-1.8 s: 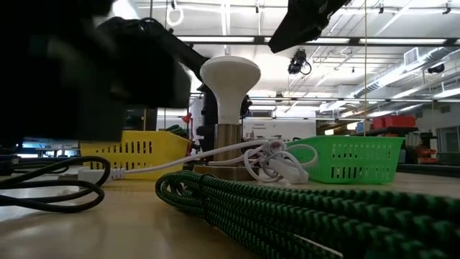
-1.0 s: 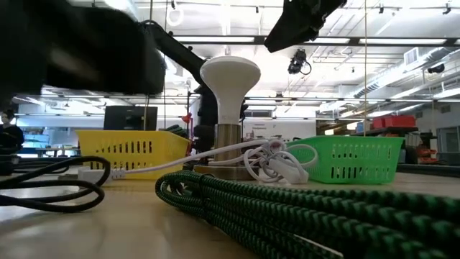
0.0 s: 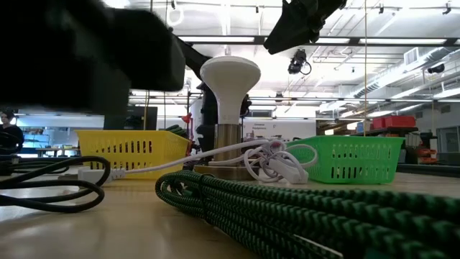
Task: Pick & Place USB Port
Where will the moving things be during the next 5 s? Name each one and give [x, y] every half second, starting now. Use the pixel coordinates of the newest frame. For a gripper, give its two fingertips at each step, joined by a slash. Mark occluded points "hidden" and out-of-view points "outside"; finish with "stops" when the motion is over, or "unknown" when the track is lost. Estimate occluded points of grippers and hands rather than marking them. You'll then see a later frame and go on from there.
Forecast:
purple bundled cable: [213, 165] [213, 165] [211, 159] [197, 127] [171, 83] [152, 82] [139, 94] [137, 110] [140, 124] [140, 136] [135, 146]
robot's left gripper: [207, 162]/[206, 163] [210, 167]/[210, 166] [203, 165]/[203, 165] [194, 120]/[194, 119] [166, 81]/[167, 80] [152, 89]/[152, 88] [141, 96]/[142, 94] [135, 125]/[136, 124] [137, 129]/[140, 125] [139, 127]/[142, 122] [156, 107]/[158, 105]
robot's right gripper: [266, 47]/[270, 53] [265, 46]/[269, 52] [256, 62]/[261, 65] [257, 57]/[262, 60] [265, 49]/[270, 51] [265, 44]/[270, 46] stops

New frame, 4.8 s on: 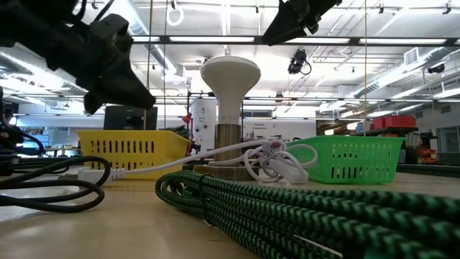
black bundled cable: hidden hidden hidden hidden hidden hidden hidden hidden [202, 62] [223, 12] [230, 12]
robot's left gripper: [153, 106]/[155, 102] [156, 124]/[157, 124] [165, 136]/[164, 137] [173, 148]/[167, 153] [186, 145]/[177, 152] [183, 162]/[172, 169] [177, 165]/[176, 165] [175, 134]/[174, 135] [193, 65]/[193, 64] [219, 20]/[218, 19] [229, 19]/[228, 18]
robot's right gripper: [263, 41]/[269, 44] [263, 41]/[269, 44] [262, 41]/[269, 44] [263, 44]/[269, 48] [262, 47]/[268, 51] [262, 47]/[268, 50] [262, 46]/[267, 50] [262, 46]/[267, 50] [253, 31]/[259, 38] [235, 1]/[240, 12] [226, 5]/[231, 13]

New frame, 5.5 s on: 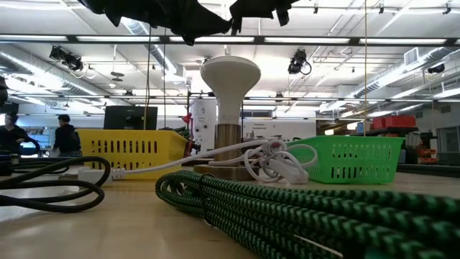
black bundled cable: [236, 13] [285, 42] [324, 92] [340, 121] [345, 153] stops
robot's left gripper: [228, 29]/[227, 25] [221, 51]/[222, 49] [218, 56]/[219, 55] [218, 57]/[219, 56] [218, 57]/[218, 56] [215, 62]/[216, 62] [214, 65]/[214, 65] stops
robot's right gripper: [233, 13]/[233, 14] [281, 51]/[282, 51] [321, 107]/[322, 108] [339, 136]/[340, 138] [332, 130]/[343, 142] [342, 70]/[345, 95] outside outside outside outside outside

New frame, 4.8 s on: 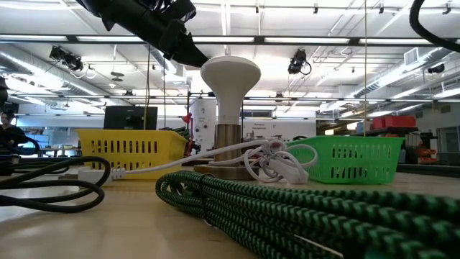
green braided cable: [447, 172] [424, 121] [330, 49] [256, 20] [234, 14] [226, 10] [220, 14] [196, 33] [166, 64] [158, 86] [149, 108]
robot's left gripper: [213, 68]/[213, 67] [213, 67]/[213, 67] [226, 37]/[226, 35] [230, 11]/[230, 8] [230, 15]/[230, 7] [230, 13]/[231, 5] [229, 18]/[229, 16] [201, 33]/[202, 32] [158, 58]/[159, 56] [151, 78]/[153, 76] [145, 117]/[147, 115]
robot's right gripper: outside outside [297, 46]/[297, 46] [255, 15]/[255, 16] [231, 2]/[231, 2] outside outside/[229, 4] [250, 21]/[254, 28] [262, 31]/[266, 35] stops

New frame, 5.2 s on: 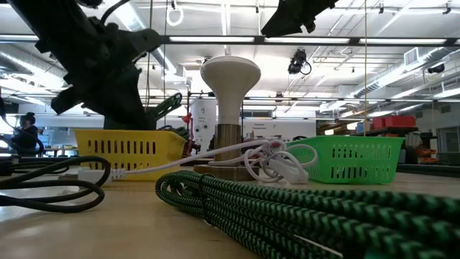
green braided cable: [146, 117] [147, 132] stops
black bundled cable: [22, 166] [22, 166] [22, 166] [22, 166] [22, 166] [21, 166] [16, 166] [13, 168] [37, 135] [122, 46] [196, 9]
robot's left gripper: [143, 132]/[146, 131] [141, 137]/[152, 132] [151, 105]/[160, 99] [46, 126]/[44, 129] [19, 160]/[15, 166] [25, 160]/[17, 165] [5, 162]/outside [3, 180]/outside [50, 140]/[49, 140] [143, 27]/[143, 27] outside
robot's right gripper: [262, 33]/[267, 36] [263, 34]/[267, 37] [265, 43]/[269, 45] [264, 41]/[268, 44] [261, 37]/[265, 41] [260, 36]/[264, 41] [260, 37]/[264, 42] [260, 38]/[264, 42] [262, 42]/[266, 46] [263, 47]/[266, 52] [251, 3]/[252, 11]

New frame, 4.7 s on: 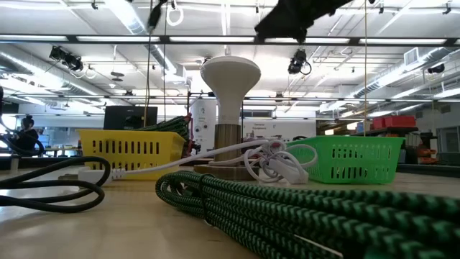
black bundled cable: [156, 10] [222, 8] [247, 9] [241, 22] [240, 23] [242, 24] [247, 31] [305, 68] [338, 109] [341, 132] [336, 153]
robot's left gripper: outside outside outside [246, 13]/[246, 12] [243, 13]/[243, 12] [248, 16]/[248, 15] [247, 19]/[247, 15] [241, 17]/[241, 13] [240, 21]/[241, 18] [240, 23]/[240, 20] [232, 20]/[232, 17]
robot's right gripper: [256, 30]/[258, 37] outside outside outside/[251, 4] [250, 1]/[253, 8] outside [254, 2]/[255, 2] [297, 41]/[297, 41] [326, 87]/[326, 87] [325, 90]/[326, 93] [326, 61]/[325, 72]

